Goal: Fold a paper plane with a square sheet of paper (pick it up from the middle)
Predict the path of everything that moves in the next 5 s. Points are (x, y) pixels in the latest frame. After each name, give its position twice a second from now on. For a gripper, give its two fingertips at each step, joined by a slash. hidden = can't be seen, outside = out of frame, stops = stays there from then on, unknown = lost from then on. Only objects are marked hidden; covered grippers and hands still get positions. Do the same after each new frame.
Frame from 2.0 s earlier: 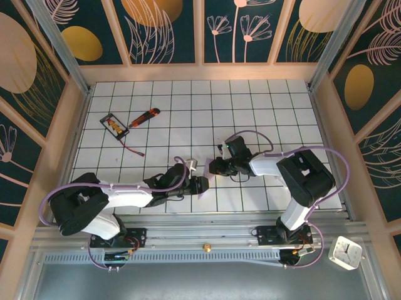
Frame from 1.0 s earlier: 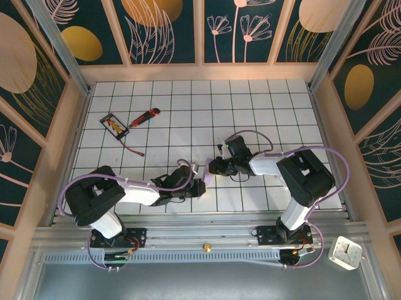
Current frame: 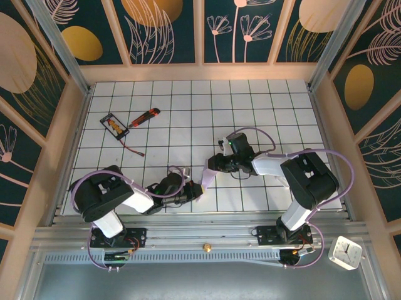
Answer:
robot's left gripper: (203, 191)/(203, 191) (203, 191)/(203, 191) (203, 191)/(203, 191) (197, 191)/(201, 189) (211, 182)/(211, 182) (204, 189)/(204, 188) (204, 188)/(204, 188) (210, 191)/(210, 191) (207, 190)/(207, 190) (205, 190)/(205, 190) (204, 187)/(204, 187)

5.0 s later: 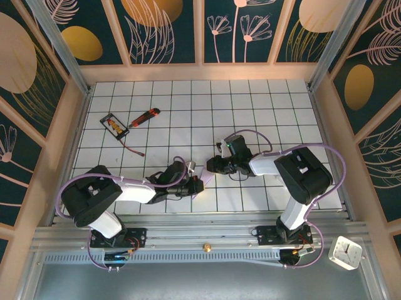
robot's left gripper: (204, 187)/(204, 187) (203, 189)/(203, 189) (201, 190)/(202, 190) (199, 193)/(199, 193) (194, 197)/(195, 197) (193, 199)/(193, 199) (202, 190)/(202, 190) (199, 193)/(199, 193) stops
robot's right gripper: (207, 168)/(210, 168) (207, 168)/(210, 168) (207, 168)/(210, 168) (207, 168)/(210, 168) (207, 168)/(210, 169) (207, 168)/(210, 169) (207, 168)/(210, 169) (207, 168)/(210, 168) (206, 167)/(210, 168) (203, 174)/(206, 175) (201, 185)/(201, 185)

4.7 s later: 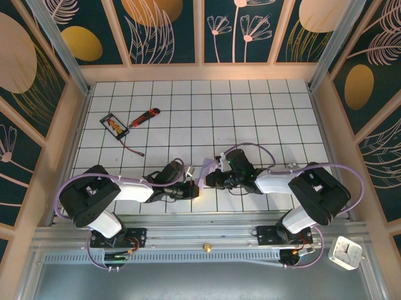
robot's right gripper: (204, 183)/(205, 183) (201, 186)/(201, 186) (200, 186)/(201, 186) (203, 181)/(204, 181) (210, 173)/(210, 173) (223, 158)/(223, 158) (209, 168)/(209, 168) (201, 185)/(201, 185) (201, 187)/(201, 187) (206, 180)/(207, 181) (216, 168)/(216, 168)

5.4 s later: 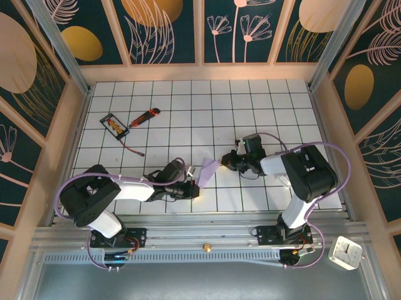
purple folded paper: (206, 172) (206, 172) (205, 173) (206, 173) (207, 172) (203, 168) (198, 169) (198, 174) (199, 174) stops
robot's left gripper: (199, 194)/(199, 194) (198, 190)/(202, 190) (194, 175)/(195, 174) (199, 177)/(202, 176) (204, 176)/(208, 174) (201, 167)/(202, 167) (196, 170)/(197, 170) (197, 173)/(197, 173) stops
robot's right gripper: (221, 163)/(221, 163) (225, 156)/(225, 156) (217, 170)/(218, 171) (217, 173)/(218, 174) (214, 172)/(215, 172) (218, 172)/(220, 173) (205, 167)/(211, 170) (201, 162)/(207, 165) (202, 167)/(208, 170) (203, 167)/(210, 169) (208, 167)/(214, 169)

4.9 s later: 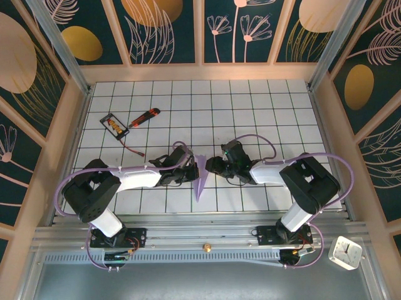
purple folded paper: (200, 174) (204, 172) (209, 172) (209, 172) (208, 172) (208, 172) (209, 172) (208, 172) (208, 170) (209, 166) (209, 166)
robot's left gripper: (197, 174)/(197, 174) (196, 173)/(200, 172) (191, 167)/(198, 165) (205, 167)/(214, 166) (202, 171)/(210, 170) (199, 170)/(209, 168) (200, 171)/(209, 169) (201, 170)/(206, 169) (201, 167)/(201, 167) (198, 168)/(198, 168) (197, 167)/(197, 166)
robot's right gripper: (207, 166)/(214, 169) (212, 171)/(212, 171) (214, 171)/(214, 171) (214, 171)/(214, 171) (214, 171)/(214, 171) (214, 171)/(214, 171) (214, 171)/(214, 171) (215, 170)/(215, 170) (218, 168)/(218, 168) (222, 165)/(222, 165) (222, 164)/(222, 164)

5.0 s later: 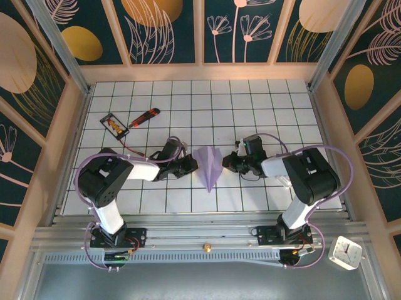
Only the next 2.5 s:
robot's left gripper: (197, 166)/(197, 166) (196, 165)/(201, 163) (180, 150)/(192, 145) (118, 134)/(141, 127) (105, 143)/(127, 136) (106, 139)/(128, 135)
robot's right gripper: (222, 164)/(222, 164) (220, 161)/(222, 162) (237, 142)/(244, 146) (278, 129)/(299, 139) (278, 137)/(299, 143) (276, 134)/(297, 139)

